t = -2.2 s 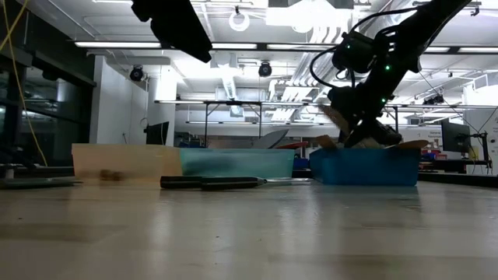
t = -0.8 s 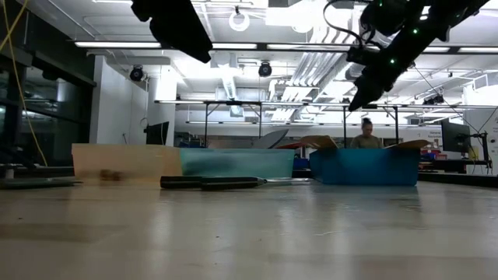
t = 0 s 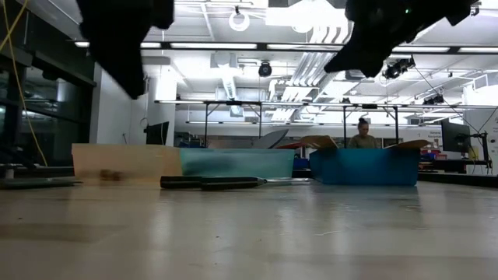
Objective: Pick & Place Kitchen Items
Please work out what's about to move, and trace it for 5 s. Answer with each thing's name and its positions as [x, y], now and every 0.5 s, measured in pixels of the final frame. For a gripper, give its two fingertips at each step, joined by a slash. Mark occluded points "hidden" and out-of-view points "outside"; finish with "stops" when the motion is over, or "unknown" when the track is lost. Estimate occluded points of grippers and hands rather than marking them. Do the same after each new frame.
gray spatula with wooden handle: [23, 184] [23, 184] [23, 184] [23, 184] [23, 184] [25, 184] [26, 184] [53, 159] [85, 128] [118, 98] [178, 81]
robot's left gripper: [140, 95]/[145, 91] [63, 133]/[69, 138] [14, 145]/[17, 153] outside outside outside outside outside [58, 146]/[57, 147] [147, 82]/[147, 82] [210, 62]/[211, 63]
robot's right gripper: [326, 73]/[326, 73] [334, 43]/[333, 45] [344, 32]/[336, 52] [341, 28]/[334, 50] [341, 27]/[334, 50] [341, 27]/[334, 50] [342, 27]/[334, 50] [342, 27]/[334, 50] [341, 27]/[334, 50] [341, 27]/[334, 50] [337, 26]/[331, 48]

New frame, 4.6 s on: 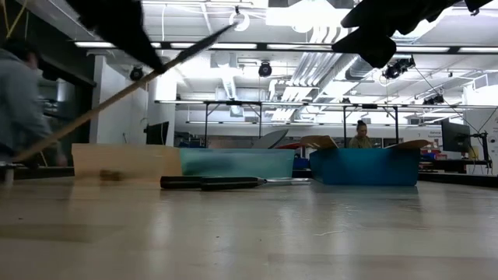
gray spatula with wooden handle: [124, 92] [191, 78] [232, 76] [234, 90] [236, 105] [236, 113] [236, 122] [236, 130] [238, 132] [240, 134] [237, 145]
robot's left gripper: [164, 70]/[164, 70] [221, 62]/[222, 63] [244, 54]/[246, 55] [240, 77]/[242, 77] [239, 91]/[241, 92] [254, 98]/[256, 98] [253, 112]/[255, 112] [249, 119]/[251, 119] [253, 120]/[255, 121] [253, 121]/[255, 121] [249, 138]/[252, 138]
robot's right gripper: [341, 28]/[333, 50] [337, 25]/[330, 48] [332, 26]/[327, 47] [325, 29]/[324, 48] [316, 31]/[319, 49] stops

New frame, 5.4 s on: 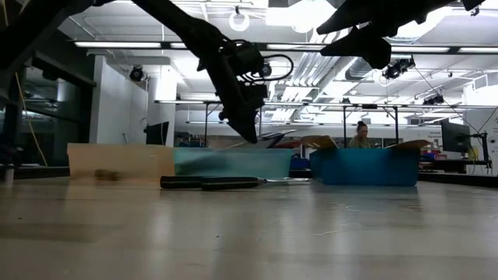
robot's left gripper: [249, 142]/[251, 143] [245, 143]/[251, 144] [235, 120]/[240, 119] [218, 123]/[222, 120] [204, 143]/[210, 143] [204, 144]/[212, 145] [194, 157]/[201, 159] [204, 159]/[211, 159] [201, 164]/[208, 165] stops
robot's right gripper: [317, 35]/[321, 54] [317, 35]/[321, 54] [317, 35]/[321, 54] [320, 41]/[324, 59] [321, 43]/[325, 61] [321, 43]/[325, 61] [321, 43]/[325, 62] [324, 49]/[328, 66] [337, 40]/[331, 62] [378, 28]/[365, 51] [405, 37]/[387, 59]

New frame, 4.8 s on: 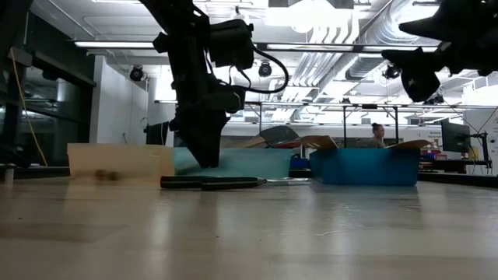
black-handled knife: [232, 181] [232, 181] [232, 181] [232, 181] [232, 181] [232, 181] [230, 181] [227, 181] [222, 181] [201, 174] [183, 139]
robot's left gripper: [205, 165]/[212, 165] [204, 165]/[212, 165] [204, 166]/[212, 165] [203, 166]/[212, 165] [204, 166]/[212, 165] [205, 165]/[214, 164] [206, 176]/[215, 176] [199, 187]/[206, 188] [190, 194]/[192, 195] [181, 178]/[182, 179] [178, 143]/[179, 144]
robot's right gripper: [396, 32]/[380, 55] [416, 42]/[396, 61] [418, 53]/[397, 69] [415, 54]/[395, 69] [395, 69]/[384, 80] stops

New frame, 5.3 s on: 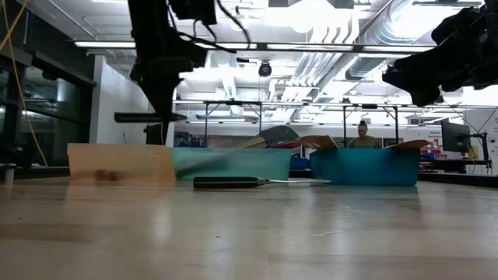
black-handled knife: [173, 117] [148, 117] [142, 145] [133, 153] [132, 161] [124, 170] [121, 173] stops
robot's left gripper: [166, 118]/[168, 120] [144, 114]/[148, 117] [128, 142]/[132, 145] [122, 151]/[126, 154] [120, 159]/[125, 161] [122, 158]/[129, 162] [127, 148]/[136, 152] [161, 130]/[170, 131] [184, 127]/[192, 124] [210, 135]/[218, 131] [226, 140]/[234, 137]

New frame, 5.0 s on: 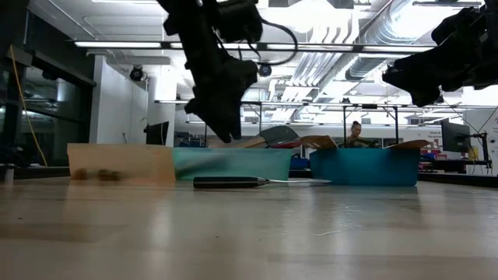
black-handled knife: [260, 183] [260, 183] [260, 183] [260, 183] [260, 183] [256, 182] [236, 178] [204, 157] [177, 129] [159, 116] [148, 128]
robot's left gripper: [226, 140]/[234, 137] [234, 156]/[242, 155] [234, 170]/[245, 171] [239, 177]/[248, 179] [231, 190]/[240, 192] [227, 192]/[229, 194] [203, 186]/[204, 187] [188, 154]/[189, 155] [157, 132]/[159, 133] [153, 114]/[156, 115] [144, 126]/[148, 127]

